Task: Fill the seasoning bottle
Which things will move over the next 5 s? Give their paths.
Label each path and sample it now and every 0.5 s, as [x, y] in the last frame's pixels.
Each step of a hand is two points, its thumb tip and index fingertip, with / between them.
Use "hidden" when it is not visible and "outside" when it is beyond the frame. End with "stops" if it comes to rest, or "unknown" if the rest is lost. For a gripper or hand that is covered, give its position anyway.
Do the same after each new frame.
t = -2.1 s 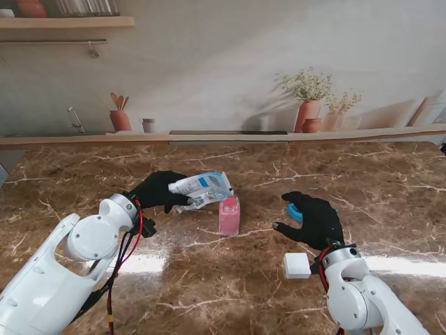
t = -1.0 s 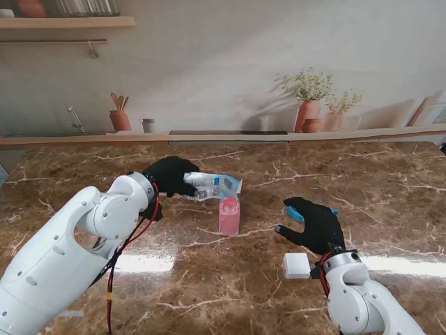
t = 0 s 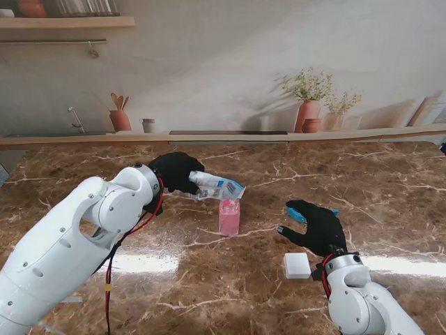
white and blue seasoning bag: [211, 186] [211, 187] [210, 187] [210, 186] [210, 187] [209, 187] [207, 181] [205, 175] [212, 179] [220, 191] [223, 199]
left robot hand: [201, 192]/[205, 170] [200, 192]/[204, 170] [200, 193]/[203, 169] [200, 192]/[203, 169] [201, 193]/[203, 170] [201, 193]/[202, 170] [200, 189]/[198, 166] [201, 185]/[195, 163] [211, 190]/[202, 172] [223, 202]/[210, 187] [229, 212]/[215, 196]
right robot hand: [277, 228]/[286, 204] [279, 228]/[287, 205] [279, 229]/[286, 206] [279, 230]/[286, 207] [279, 230]/[286, 208] [278, 230]/[285, 208] [275, 229]/[282, 207] [270, 225]/[277, 201] [254, 208]/[261, 183] [236, 194]/[239, 173] [232, 189]/[228, 174]

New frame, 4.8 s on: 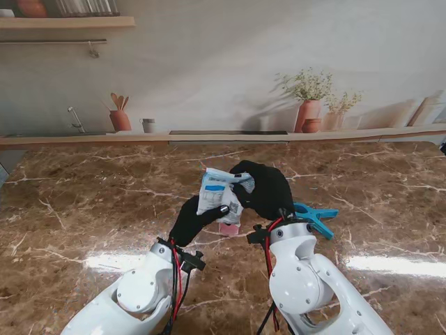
white and blue seasoning bag: [223, 196] [224, 204] [225, 212] [218, 234] [213, 256] [212, 273] [213, 285] [214, 283] [215, 283] [216, 283] [215, 287]
left robot hand: [228, 209]/[213, 193] [232, 217]/[218, 200] [224, 218]/[219, 198] [212, 230]/[212, 213] [209, 245]/[209, 230] [210, 257]/[210, 241] [213, 267]/[213, 249] [214, 262]/[213, 247] [214, 260]/[213, 247] [213, 261]/[211, 248] [210, 266]/[214, 257]
right robot hand: [233, 186]/[231, 171] [230, 194]/[225, 181] [231, 199]/[224, 188] [223, 222]/[214, 212] [218, 242]/[209, 231] [218, 255]/[210, 243] [219, 265]/[213, 251] [222, 264]/[218, 249] [224, 257]/[223, 249] [235, 250]/[232, 244] [227, 260]/[228, 250]

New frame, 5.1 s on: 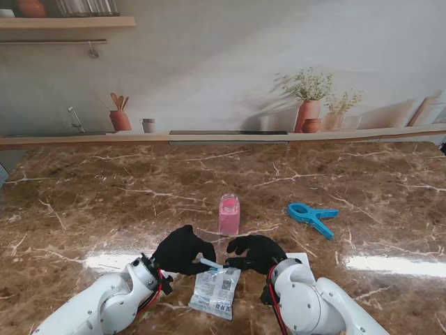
white and blue seasoning bag: [215, 288] [212, 293] [210, 295] [215, 286] [214, 280] [213, 277] stops
left robot hand: [210, 267]/[215, 259] [208, 272]/[215, 264] [206, 273]/[213, 265] [205, 271]/[210, 252] [211, 271]/[215, 251] [211, 264]/[211, 253] [212, 264]/[212, 254] [212, 264]/[213, 255] [208, 265]/[209, 254] [204, 266]/[204, 254] [200, 260]/[200, 247]
right robot hand: [226, 262]/[228, 251] [221, 278]/[221, 265] [224, 284]/[222, 270] [227, 272]/[223, 259] [222, 267]/[218, 255] [223, 268]/[220, 252] [220, 270]/[219, 255] [223, 265]/[219, 254] [224, 264]/[220, 251] [226, 263]/[222, 248] [251, 254]/[250, 238]

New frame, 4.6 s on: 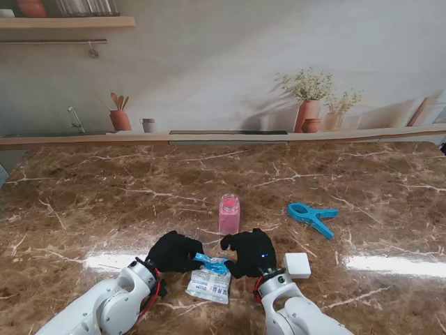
blue plastic clip: [311, 217] [311, 217] [311, 217] [311, 217] [310, 216] [304, 205] [296, 177] [266, 173] [248, 175] [243, 180] [239, 185]
left robot hand: [203, 266]/[203, 254] [199, 258]/[199, 245] [195, 250]/[195, 236] [192, 242]/[191, 226] [189, 231]/[187, 214] [189, 222]/[186, 205] [203, 206]/[200, 185] [225, 195]/[224, 173] [238, 188]/[233, 173] [232, 186]/[231, 173] [227, 185]/[228, 173]
right robot hand: [226, 263]/[222, 247] [258, 252]/[258, 236] [291, 241]/[294, 224] [316, 232]/[320, 216] [315, 230]/[319, 216] [315, 218]/[315, 205] [312, 193]/[310, 180] [288, 189]/[283, 175] [272, 192]/[268, 173] [265, 202]/[271, 160] [259, 211]/[275, 147]

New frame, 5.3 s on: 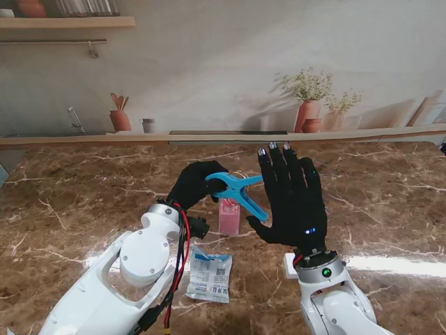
blue plastic clip: [237, 188] [240, 190] [244, 191] [246, 191] [247, 191] [248, 191] [248, 190] [249, 190] [255, 190] [260, 194] [258, 201]
left robot hand: [226, 186]/[229, 173] [231, 188]/[232, 176] [235, 191]/[233, 179] [238, 191]/[235, 181] [239, 192]/[235, 181] [239, 192]/[234, 181] [239, 191]/[233, 181] [240, 191]/[231, 180] [235, 184]/[233, 186] [216, 177]/[212, 185] [197, 194]/[190, 197]
right robot hand: [247, 218]/[261, 150] [241, 221]/[254, 155] [265, 209]/[266, 151] [268, 199]/[265, 155] [269, 198]/[264, 160] [269, 198]/[263, 161] [270, 199]/[261, 161] [270, 199]/[260, 161] [276, 195]/[268, 166] [279, 195]/[274, 172] [277, 201]/[272, 180]

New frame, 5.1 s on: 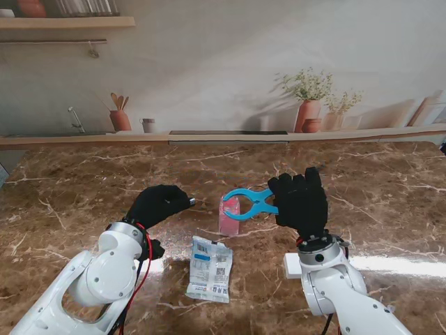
white and blue seasoning bag: [210, 270] [210, 270] [210, 270] [210, 270] [210, 270] [210, 276] [210, 278] [209, 280] stops
left robot hand: [194, 201]/[188, 203] [196, 223]/[194, 218] [201, 240]/[197, 233] [199, 224]/[194, 225] [201, 232]/[205, 237] [198, 244]/[205, 250] [203, 250]/[209, 263] [206, 255]/[207, 268] [209, 257]/[205, 270] [210, 258]/[204, 268] [210, 257]/[201, 267]
right robot hand: [276, 202]/[270, 181] [274, 207]/[267, 185] [273, 207]/[267, 186] [273, 207]/[266, 186] [272, 208]/[265, 187] [271, 209]/[265, 188] [271, 209]/[265, 188] [272, 208]/[266, 187] [273, 208]/[267, 188] stops

